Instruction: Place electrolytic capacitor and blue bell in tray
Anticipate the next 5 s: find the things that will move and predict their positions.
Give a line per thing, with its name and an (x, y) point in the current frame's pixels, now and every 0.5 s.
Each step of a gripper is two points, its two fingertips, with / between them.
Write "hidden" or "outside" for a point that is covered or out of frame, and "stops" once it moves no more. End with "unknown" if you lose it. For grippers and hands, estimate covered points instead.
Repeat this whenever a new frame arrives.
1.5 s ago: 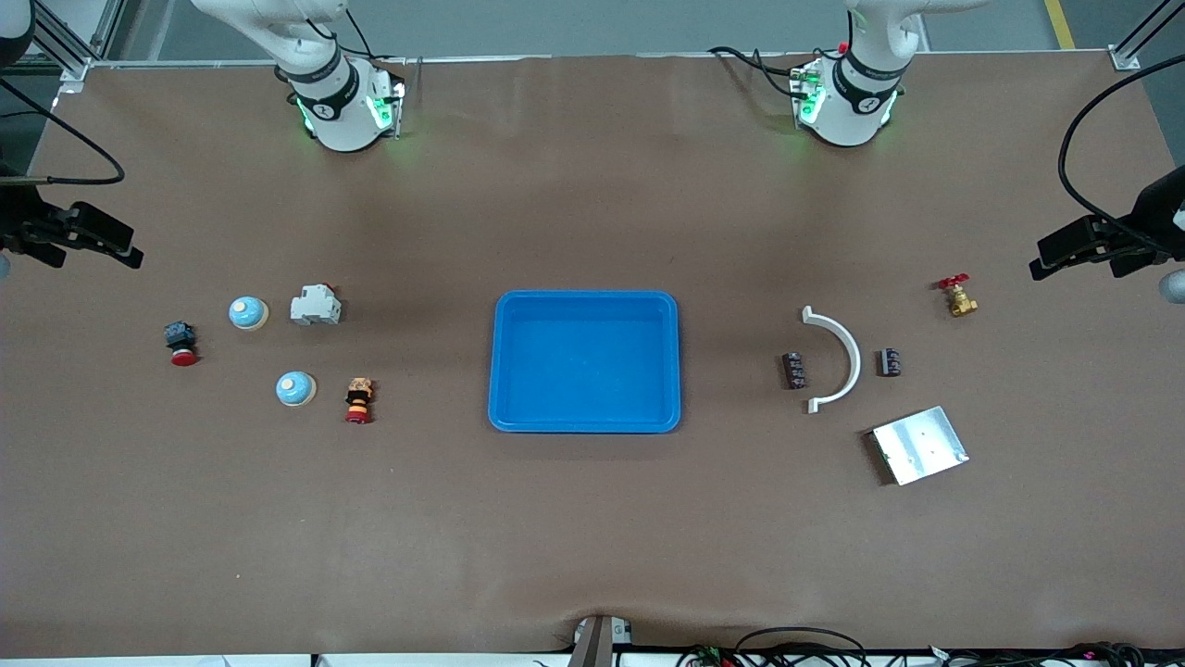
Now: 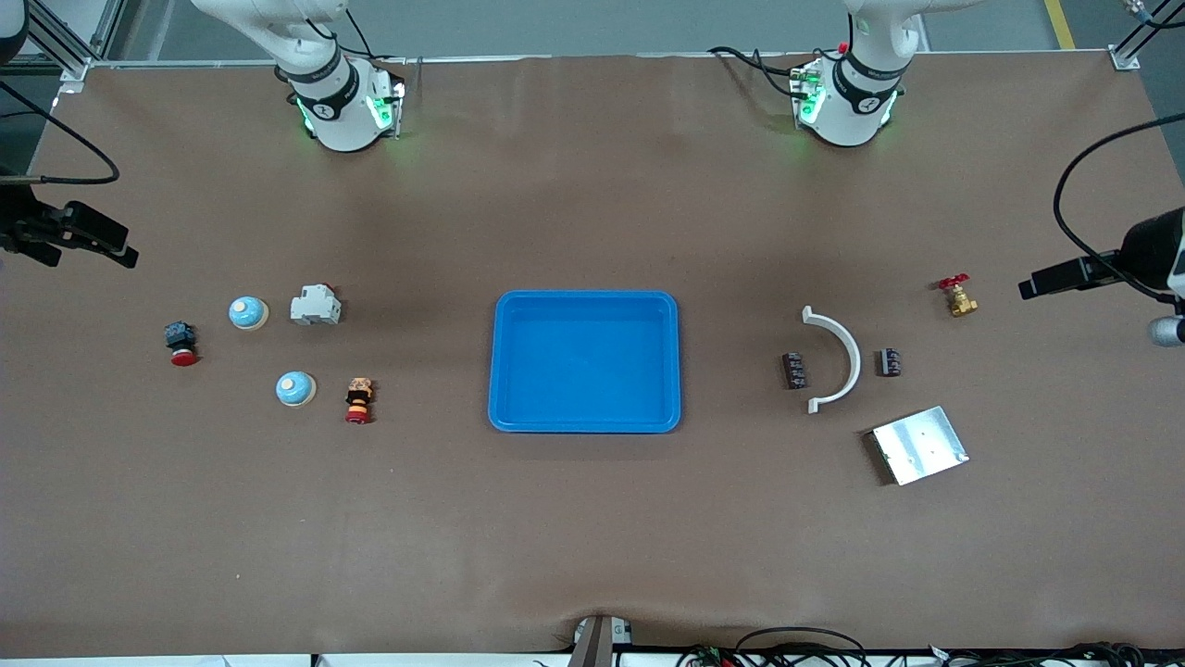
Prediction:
robot's left gripper: (1023, 293)/(1083, 282) (958, 335)/(1013, 326) (914, 355)/(966, 347) (904, 368)/(956, 362) (888, 378)/(940, 377) (875, 370)/(925, 369) (868, 371)/(916, 370) (862, 373)/(909, 371) (873, 374)/(896, 374) (879, 375)/(896, 374) (892, 376)/(909, 375)
robot's right gripper: (62, 260)/(133, 261) (65, 262)/(135, 263) (123, 298)/(185, 297) (160, 298)/(216, 297) (169, 305)/(223, 302) (185, 313)/(235, 311) (207, 322)/(253, 321) (221, 319)/(266, 317) (222, 313)/(266, 313) stops

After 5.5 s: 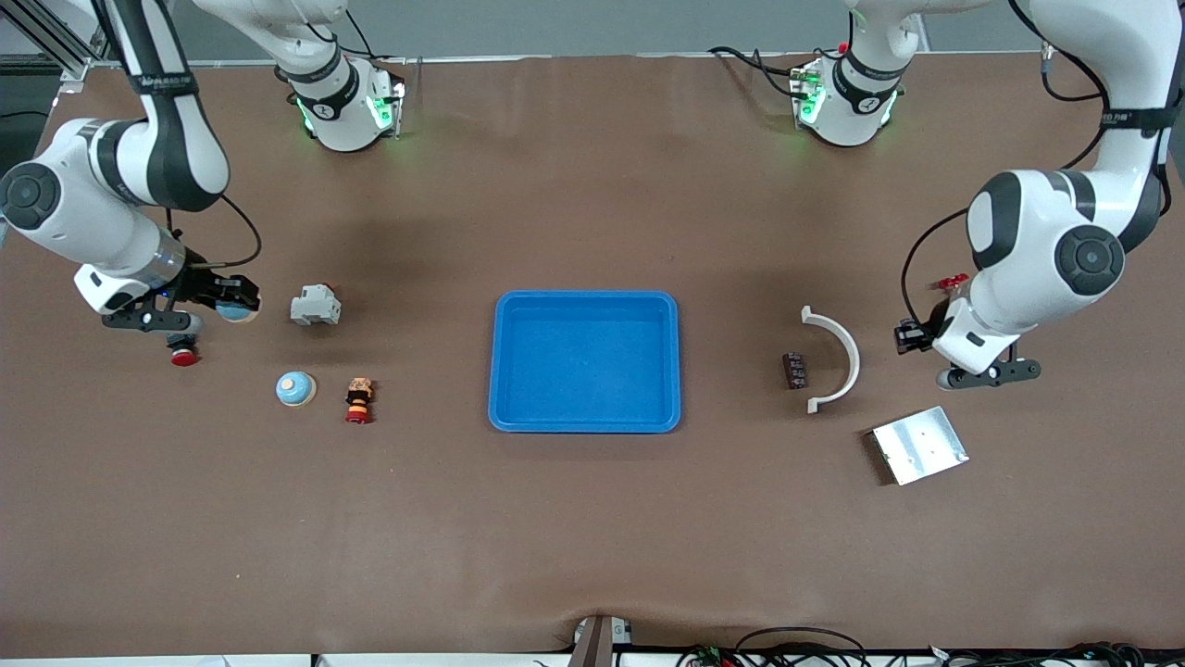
blue bell: (235, 304) (310, 308) (404, 306) (487, 319) (514, 329) (526, 333) (537, 334) (547, 335) stops
black electrolytic capacitor: (909, 335) (831, 309) (714, 293) (659, 337) (635, 353) (632, 356) (635, 356) (638, 356) (646, 343) stops
robot's left gripper: (900, 349)/(918, 346) (827, 328)/(845, 321) (708, 309)/(726, 301) (660, 342)/(676, 333) (635, 358)/(649, 349) (637, 359)/(651, 349) (637, 359)/(651, 350) (630, 366)/(668, 340) (671, 386)/(710, 355) (730, 405)/(777, 385) (754, 386)/(803, 376)
robot's right gripper: (220, 305)/(256, 306) (291, 300)/(328, 309) (394, 297)/(426, 313) (480, 307)/(507, 327) (502, 319)/(526, 340) (517, 323)/(540, 345) (535, 324)/(557, 346) (535, 324)/(558, 345) (540, 323)/(563, 345) (535, 319)/(565, 348) (515, 321)/(549, 354)

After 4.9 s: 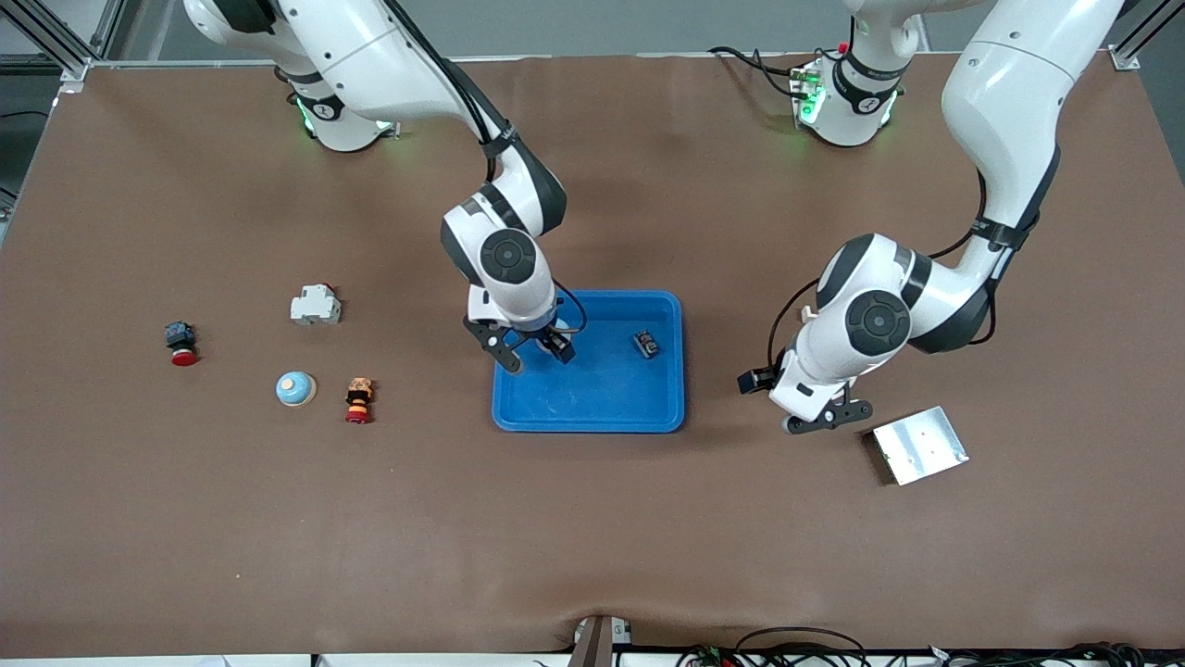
black electrolytic capacitor: hidden hidden hidden hidden hidden hidden (779, 369) (778, 369) (765, 363) (747, 354) (714, 353)
robot's left gripper: (751, 388)/(800, 377) (758, 379)/(807, 372) (765, 377)/(813, 370) (765, 376)/(812, 370) (767, 376)/(813, 370) (766, 375)/(811, 369) (774, 375)/(800, 371) (779, 375)/(795, 373) (772, 372)/(788, 369) (744, 359)/(761, 352) (705, 357)/(721, 346)
robot's right gripper: (526, 321)/(559, 354) (399, 321)/(445, 351) (278, 357)/(331, 373) (211, 387)/(265, 390) (200, 395)/(253, 395) (218, 394)/(268, 394) (230, 392)/(278, 393) (253, 389)/(298, 393) (260, 389)/(303, 394) (265, 389)/(307, 393) (274, 390)/(308, 394)

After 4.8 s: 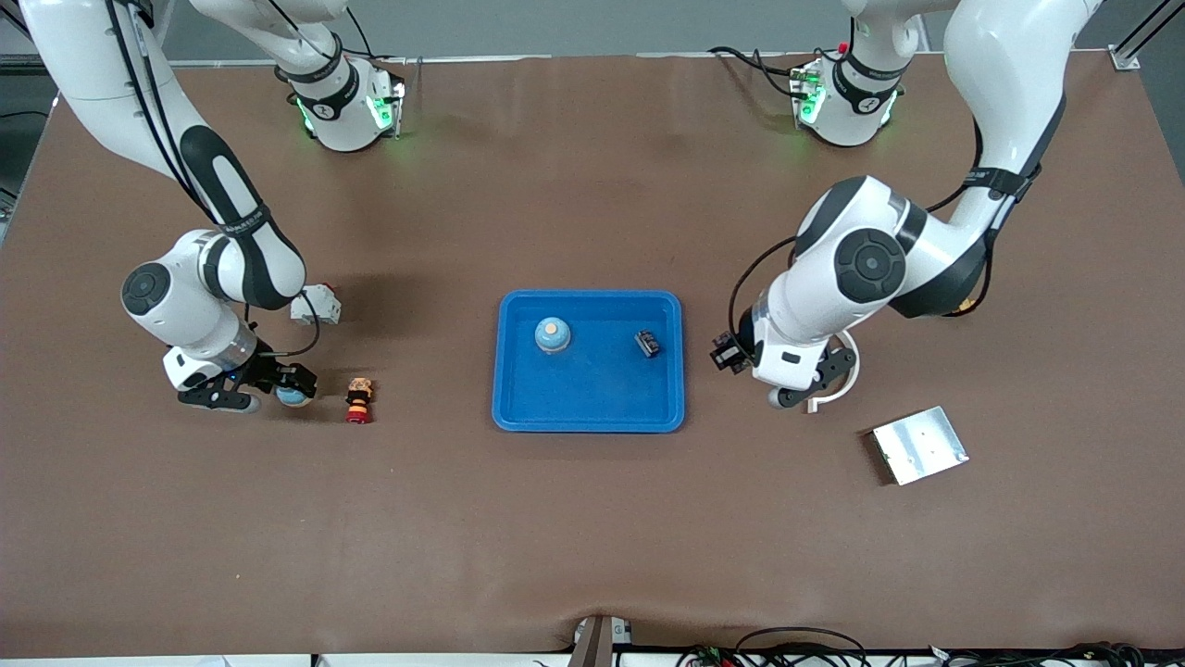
blue bell: (296, 389) (305, 388) (329, 386) (399, 381) (476, 382) (505, 384) (530, 385) (542, 388) stops
black electrolytic capacitor: (726, 350) (689, 357) (662, 365) (648, 374) (641, 382) stops
robot's left gripper: (722, 359)/(737, 350) (676, 355)/(690, 343) (655, 368)/(668, 356) (645, 377)/(658, 366) (636, 383)/(648, 372) (637, 390)/(648, 379) (635, 401)/(655, 383) (640, 410)/(674, 377) (690, 388)/(730, 354) (777, 388)/(821, 359) (861, 382)/(911, 363)
robot's right gripper: (269, 389)/(309, 393) (281, 391)/(309, 395) (306, 388)/(335, 393) (381, 380)/(409, 392) (461, 375)/(488, 393) (488, 382)/(513, 402) (517, 376)/(541, 396) (524, 379)/(548, 399) stops

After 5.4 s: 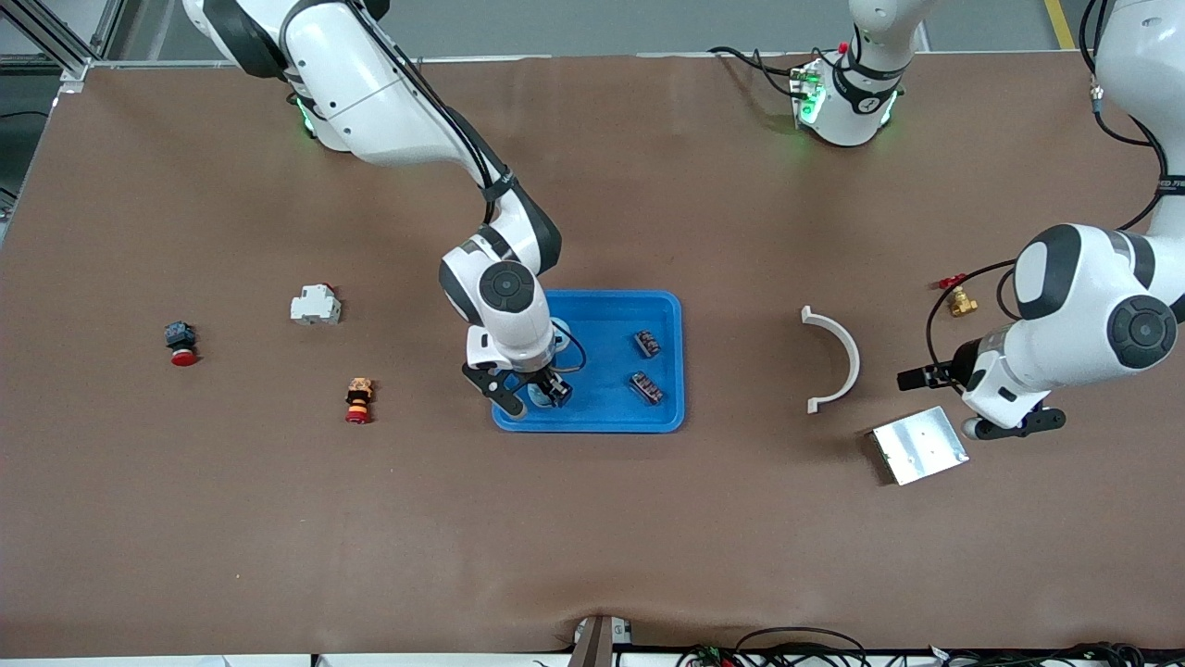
robot's left gripper: (902, 384)/(953, 375) (912, 382)/(964, 377) (921, 382)/(973, 376) (929, 378)/(983, 377) (956, 374)/(1013, 371) (990, 359)/(1054, 353) (995, 318)/(1062, 309) (1003, 303)/(1070, 294) (1002, 304)/(1069, 295) (994, 304)/(1061, 296) (992, 303)/(1059, 295)
robot's right gripper: (531, 382)/(554, 401) (525, 376)/(559, 404) (524, 378)/(559, 407) (493, 381)/(535, 407) (411, 398)/(463, 418) (314, 408)/(374, 421) (209, 406)/(276, 410) (136, 376)/(208, 377) (83, 335)/(155, 338) (62, 308)/(137, 310) (33, 276)/(111, 279)

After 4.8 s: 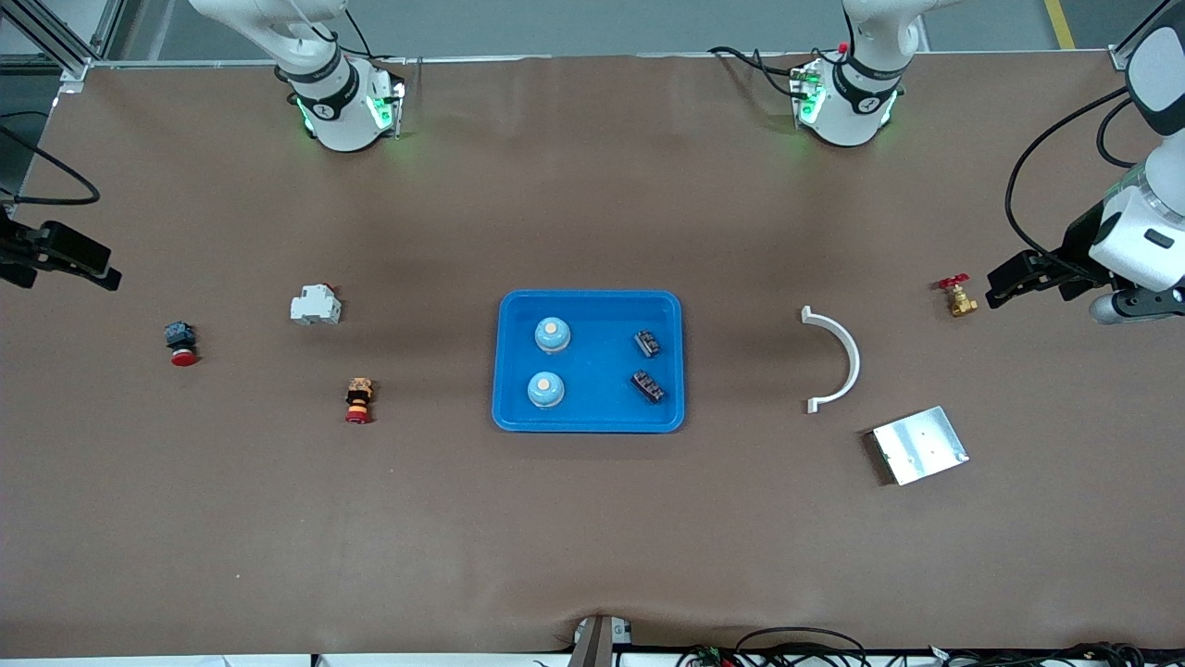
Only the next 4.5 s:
robot's left gripper: (992, 303)/(1059, 296) (993, 303)/(1060, 295) (993, 302)/(1060, 295) (991, 302)/(1058, 295) (993, 302)/(1060, 295) (996, 302)/(1062, 294) (1010, 296)/(1079, 287) (1029, 260)/(1102, 252) (1009, 259)/(1081, 252) (1020, 267)/(1091, 259)
robot's right gripper: (38, 282)/(116, 284) (42, 266)/(117, 269) (39, 248)/(115, 251) (39, 248)/(115, 251) (39, 246)/(115, 249) (37, 239)/(113, 242) stops

